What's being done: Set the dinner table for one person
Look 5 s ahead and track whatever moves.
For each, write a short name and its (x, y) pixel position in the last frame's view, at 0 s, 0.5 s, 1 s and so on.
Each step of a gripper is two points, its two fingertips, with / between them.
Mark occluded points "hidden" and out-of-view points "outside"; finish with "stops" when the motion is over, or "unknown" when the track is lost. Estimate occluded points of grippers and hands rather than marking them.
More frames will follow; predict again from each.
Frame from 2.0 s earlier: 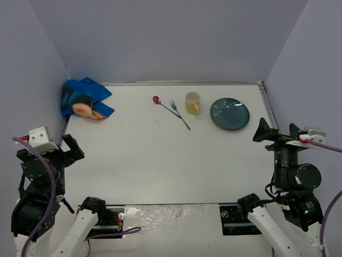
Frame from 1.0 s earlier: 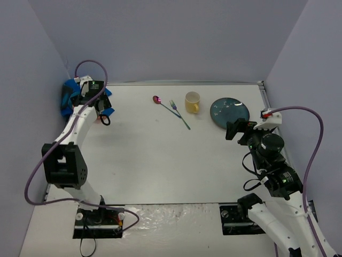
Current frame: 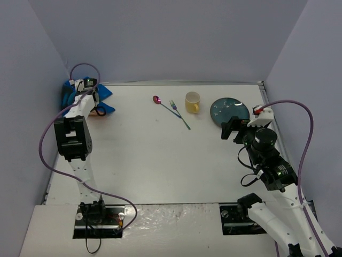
blue cartoon placemat: (86, 97) (98, 105) (142, 159) (144, 170) (145, 175) (145, 175) (147, 171) (157, 165) stops
robot's left gripper: (86, 112)/(86, 112) (92, 81)/(92, 81) (121, 139)/(121, 139) (122, 151)/(122, 151) (122, 150)/(122, 150) (122, 149)/(122, 149) (126, 136)/(128, 136) (126, 135)/(141, 130) (139, 160)/(149, 155) (140, 165)/(147, 161) (147, 163)/(149, 162)
robot's right gripper: (222, 124)/(243, 125) (214, 119)/(234, 119) (188, 126)/(205, 122) (172, 155)/(182, 149) (168, 167)/(175, 161) (168, 170)/(173, 165) (174, 165)/(174, 165) (183, 156)/(183, 156) stops

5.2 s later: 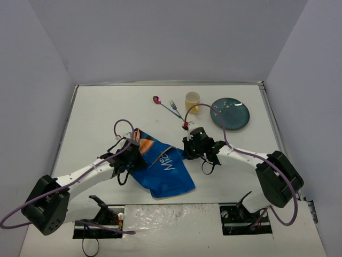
blue cartoon placemat: (159, 164) (155, 137) (137, 122) (127, 140) (126, 158) stops
robot's left gripper: (147, 163)/(147, 163) (118, 119)/(118, 119) (54, 101)/(54, 101) (18, 118)/(18, 118) (69, 114)/(69, 114) (68, 122)/(68, 122) (63, 122)/(77, 119) (67, 115)/(86, 106) (87, 138)/(103, 131) (89, 137)/(104, 130) (85, 126)/(102, 119)
robot's right gripper: (184, 155)/(184, 155) (191, 124)/(191, 124) (210, 98)/(210, 98) (209, 111)/(209, 111) (180, 126)/(180, 126) (173, 123)/(173, 123) (167, 113)/(175, 111) (168, 134)/(179, 129) (170, 169)/(178, 162) (176, 179)/(185, 174) (163, 151)/(173, 146)

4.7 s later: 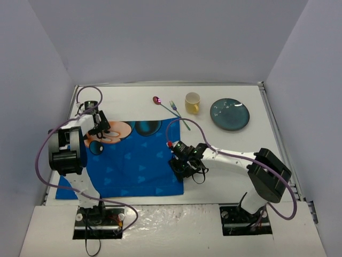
robot's left gripper: (89, 137)/(104, 130) (87, 120)/(104, 112) (92, 136)/(108, 130) (91, 135)/(106, 128) (103, 117)/(121, 112) (125, 162)/(142, 160) (129, 168)/(145, 166) (125, 167)/(143, 164) (106, 131)/(126, 127) (90, 144)/(110, 140) (88, 143)/(109, 140)
robot's right gripper: (179, 180)/(188, 175) (159, 142)/(168, 137) (163, 143)/(171, 141) (173, 143)/(182, 143) (170, 122)/(178, 120) (167, 126)/(171, 125) (167, 124)/(174, 123) (169, 115)/(178, 113) (222, 89)/(240, 96) (241, 117)/(250, 131) (232, 118)/(238, 130)

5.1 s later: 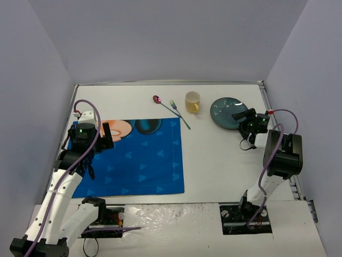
teal plate: (230, 114) (230, 114) (224, 108) (208, 96) (141, 132) (122, 149) (120, 155) stops
robot's left gripper: (87, 143)/(108, 140) (87, 143)/(108, 139) (88, 143)/(109, 139) (83, 136)/(105, 132) (78, 144)/(100, 139) (76, 145)/(99, 140) (76, 146)/(99, 141) (77, 146)/(99, 141) (78, 148)/(100, 143) stops
robot's right gripper: (233, 117)/(237, 128) (237, 126)/(237, 126) (246, 120)/(246, 121) (213, 101)/(213, 102) (155, 130)/(155, 131) (137, 144)/(137, 144) (134, 149)/(135, 149) (134, 151)/(137, 152) (153, 133)/(165, 131) (191, 112)/(205, 110) (191, 109)/(201, 106)

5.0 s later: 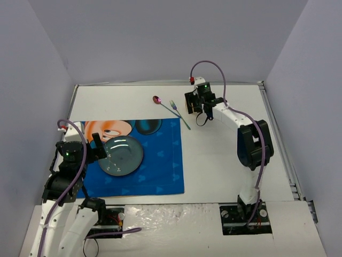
yellow mug: (192, 103) (192, 103) (193, 101) (188, 102) (166, 117) (167, 122) (167, 123) stops
robot's right gripper: (190, 108)/(201, 106) (194, 109)/(199, 107) (196, 106)/(197, 106) (191, 104)/(192, 103) (171, 120)/(172, 119) (170, 125)/(171, 124) (171, 128)/(172, 127) (174, 129)/(176, 128) (171, 124)/(181, 115) (183, 93)/(196, 88) (180, 109)/(186, 105)

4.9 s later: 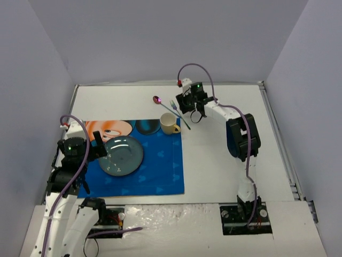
iridescent fork: (180, 115) (180, 115) (183, 114) (196, 117) (195, 115) (190, 120) (188, 125) (188, 126) (187, 126) (186, 127) (176, 129)
robot's left gripper: (80, 150)/(101, 145) (80, 150)/(101, 145) (80, 150)/(101, 145) (80, 150)/(102, 145) (95, 137)/(114, 132) (144, 108)/(163, 108) (170, 98)/(184, 99) (176, 100)/(185, 101) (180, 102)/(184, 102) (182, 104)/(182, 104) (176, 107)/(176, 107)
robot's right gripper: (180, 108)/(186, 105) (175, 112)/(179, 109) (177, 110)/(179, 109) (193, 114)/(193, 114) (199, 100)/(199, 100) (189, 116)/(189, 116) (185, 118)/(185, 118) (185, 119)/(185, 119) (184, 119)/(184, 119) (183, 120)/(183, 120) (177, 123)/(186, 121)

